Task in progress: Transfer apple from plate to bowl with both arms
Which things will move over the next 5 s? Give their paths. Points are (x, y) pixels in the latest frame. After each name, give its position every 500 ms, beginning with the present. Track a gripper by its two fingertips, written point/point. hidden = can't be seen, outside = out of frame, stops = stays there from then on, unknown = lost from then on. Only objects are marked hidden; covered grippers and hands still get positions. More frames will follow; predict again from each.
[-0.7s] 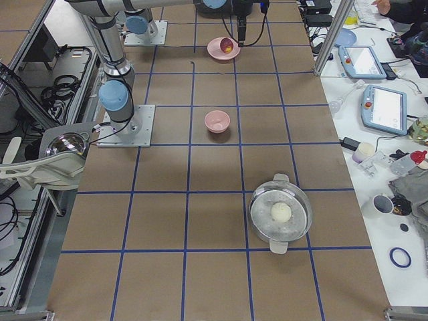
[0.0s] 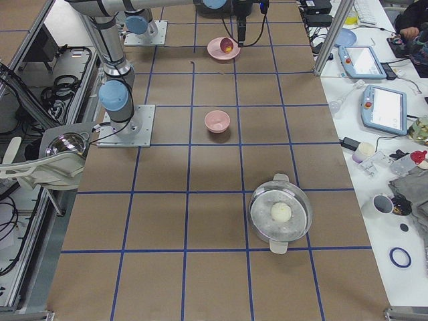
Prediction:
small pink bowl: (217, 122) (217, 122) (217, 122) (217, 122) (217, 122) (217, 122) (217, 122) (217, 122) (217, 122) (218, 121) (221, 112)
right gripper: (241, 47)/(241, 44) (240, 47)/(240, 44) (240, 47)/(240, 45) (240, 48)/(240, 45) (240, 48)/(240, 45) (241, 57)/(241, 54) (241, 69)/(241, 65) (234, 98)/(235, 94) (225, 127)/(226, 123) (219, 134)/(219, 130) (222, 125)/(222, 122)

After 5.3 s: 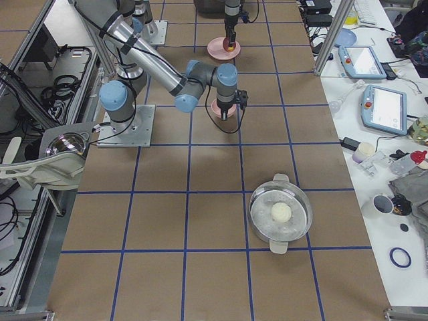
red-yellow apple: (229, 45) hidden hidden hidden (223, 63) (222, 77) (222, 82) stops
small pink bowl: (223, 108) (223, 100) (222, 92) (221, 85) stops
right gripper: (224, 120)/(224, 117) (229, 106)/(229, 103) (233, 92)/(233, 88) (237, 75)/(237, 71) (233, 45)/(233, 42) stops
left gripper: (231, 48)/(228, 42) (230, 49)/(228, 43) (230, 50)/(229, 44) (229, 53)/(228, 47) (221, 65)/(223, 59) (221, 78)/(222, 73) (220, 83)/(222, 77) outside outside outside outside

